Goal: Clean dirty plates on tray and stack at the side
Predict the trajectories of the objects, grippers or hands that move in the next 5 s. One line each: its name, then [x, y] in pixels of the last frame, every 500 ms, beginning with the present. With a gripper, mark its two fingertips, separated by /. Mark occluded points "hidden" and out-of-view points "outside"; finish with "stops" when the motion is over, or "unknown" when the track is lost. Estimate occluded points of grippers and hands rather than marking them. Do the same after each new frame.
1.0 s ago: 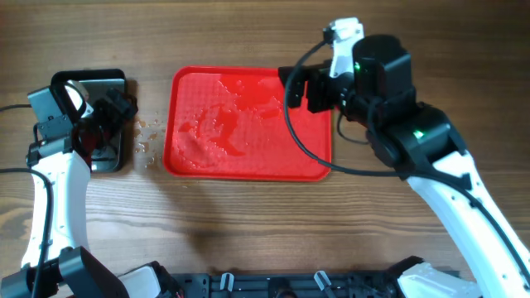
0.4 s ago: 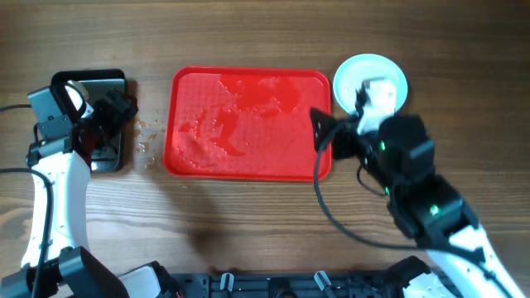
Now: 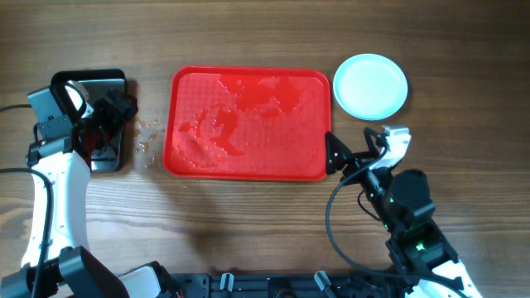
robot's left gripper: [111, 127]/[135, 99] [111, 127]/[135, 99] [111, 127]/[135, 99] [111, 127]/[135, 99] [111, 127]/[135, 99] [111, 127]/[135, 99] [111, 127]/[135, 99] [110, 127]/[135, 100] [126, 145]/[153, 118] [171, 148]/[205, 134] [167, 170]/[201, 159]
robot's right gripper: [328, 133]/[365, 129] [356, 139]/[387, 143] [375, 144]/[407, 149] [383, 149]/[423, 152] [381, 151]/[426, 150] stops

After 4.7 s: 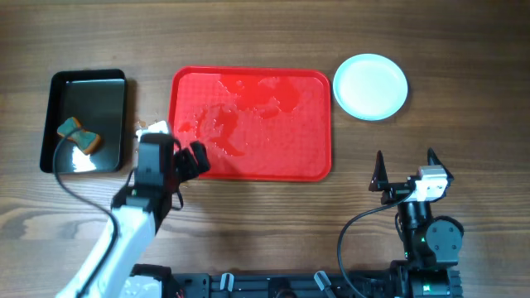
robot's left gripper: [168, 160]/[203, 147] [166, 169]/[201, 160] [164, 169]/[198, 163] [157, 161]/[195, 160] [147, 158]/[187, 157] stops

